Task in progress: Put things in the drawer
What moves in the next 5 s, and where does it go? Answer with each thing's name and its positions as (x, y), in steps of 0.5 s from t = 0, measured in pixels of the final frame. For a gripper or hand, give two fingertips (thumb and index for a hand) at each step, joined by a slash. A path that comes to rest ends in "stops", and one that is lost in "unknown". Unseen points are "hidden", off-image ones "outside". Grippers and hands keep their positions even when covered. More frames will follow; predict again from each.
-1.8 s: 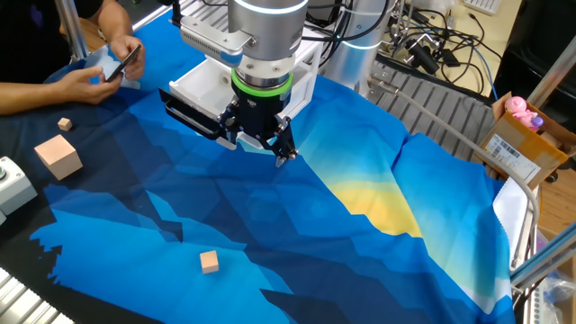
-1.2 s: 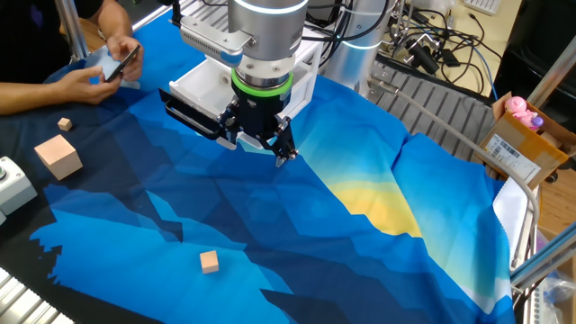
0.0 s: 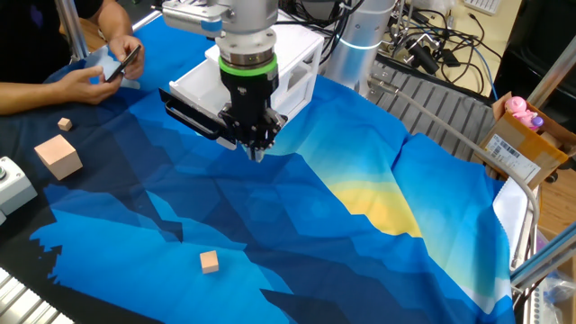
hand on the right: (121, 59)/(140, 48) (121, 60)/(139, 48) (119, 58)/(138, 50) (118, 57)/(138, 50) (119, 57)/(138, 49) (119, 57)/(138, 48) (121, 53)/(138, 47) stops
gripper: (261, 159)/(253, 157) (254, 161)/(253, 161) (234, 194)/(222, 187) (227, 234)/(211, 222) (217, 261)/(201, 249) (213, 266)/(198, 254) (215, 265)/(200, 252) (217, 263)/(203, 251) (219, 266)/(205, 253) (216, 261)/(209, 255) (222, 270)/(203, 252)

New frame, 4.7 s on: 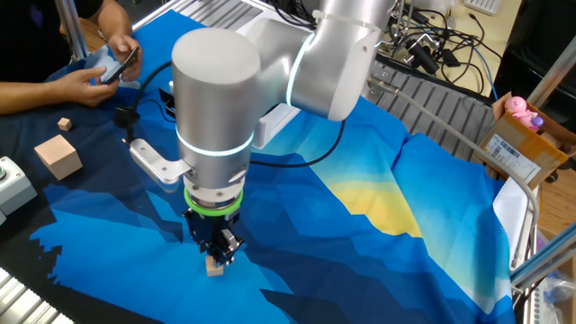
medium wooden cube: (214, 265) (214, 265) (214, 265) (211, 259) (210, 233) (208, 198) hidden hidden hidden hidden hidden
white drawer with black handle: (213, 101) (213, 101) (213, 101) (213, 101) (213, 101) (213, 101) (234, 112) (254, 123) (262, 127) stops
white plastic drawer cabinet: (265, 76) (265, 76) (265, 76) (265, 76) (265, 76) (265, 76) (271, 81) (277, 86) stops
hand on the left: (105, 69)/(119, 81) (106, 68)/(117, 81) (106, 68)/(117, 81) (107, 69)/(117, 81) (109, 74)/(114, 84) (105, 78)/(112, 89) (104, 81)/(110, 91) (102, 84)/(109, 92) (102, 86)/(108, 93) outside outside
hand on the right: (122, 51)/(138, 50) (121, 49)/(136, 49) (121, 49)/(136, 49) (120, 48)/(136, 49) (120, 48)/(135, 49) outside outside outside outside (227, 74)/(241, 59) (227, 74)/(243, 57)
gripper: (218, 264)/(207, 255) (222, 271)/(202, 252) (223, 273)/(202, 254) (219, 268)/(207, 256) (218, 240)/(205, 229) (217, 193)/(204, 182) (237, 162)/(223, 150) (244, 153)/(230, 140) (245, 153)/(232, 139) (245, 153)/(234, 137) (241, 142)/(229, 127)

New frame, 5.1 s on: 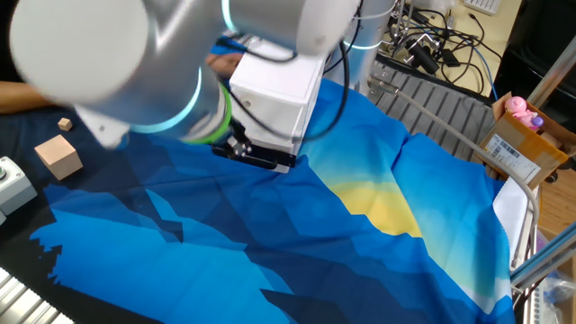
white drawer with black handle: (262, 127) (257, 138) (262, 146) (264, 148) (264, 148) (264, 148) (264, 148) (264, 148) (264, 148) (264, 148) (265, 141)
white plastic drawer cabinet: (279, 88) (274, 97) (267, 103) stops
hand on the left: outside (99, 85)/(108, 95) (99, 83)/(109, 93) (99, 81)/(112, 91) (99, 80)/(114, 87) (99, 80)/(114, 85) stops
hand on the right: (227, 74)/(243, 57) (228, 72)/(240, 59) (224, 75)/(232, 65) outside outside outside outside outside outside outside outside
gripper: (241, 139)/(228, 124) (244, 133)/(232, 119) (249, 134)/(237, 120) (251, 135)/(239, 121) (256, 137)/(237, 115) (255, 138)/(237, 117) (252, 141)/(234, 122) (246, 153)/(244, 151) (249, 192)/(249, 192) (259, 193)/(259, 193) (265, 188)/(265, 188)

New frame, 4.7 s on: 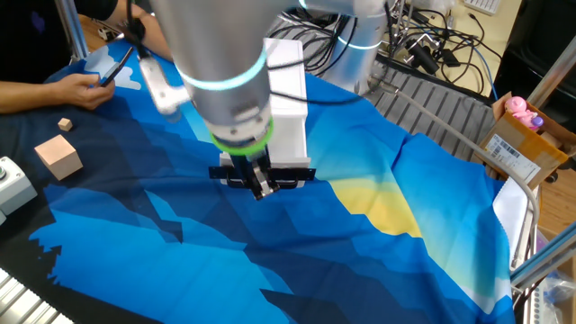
white drawer with black handle: (264, 148) (265, 137) (266, 126) (266, 119) (266, 111) (265, 104) stops
hand on the right: outside outside (217, 92)/(227, 79) (217, 91)/(226, 79) (217, 90)/(226, 79) (218, 89)/(226, 81) (219, 90)/(226, 84) (219, 90)/(226, 84) (214, 87)/(223, 80) (197, 72)/(209, 69) outside
gripper: (261, 192)/(261, 192) (267, 182)/(267, 182) (268, 168)/(268, 168) (266, 154)/(266, 154) (262, 136)/(262, 136) (261, 133)/(261, 133) (260, 133)/(260, 133) (260, 132)/(260, 132) (260, 132)/(260, 132) (262, 132)/(262, 132) (259, 122)/(259, 122)

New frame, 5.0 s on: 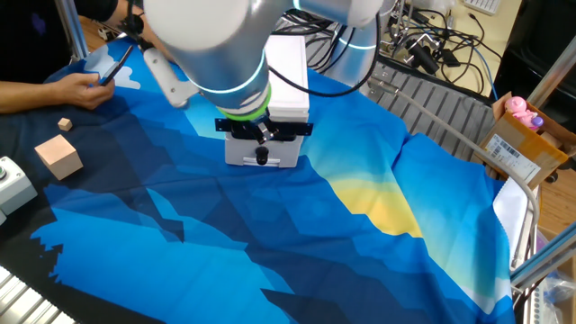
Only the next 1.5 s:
hand on the right: outside (214, 89)/(224, 79) (210, 86)/(218, 77) (185, 67)/(196, 66)
gripper: (259, 122)/(259, 122) (259, 121)/(259, 121) (256, 136)/(256, 136) (256, 139)/(256, 139)

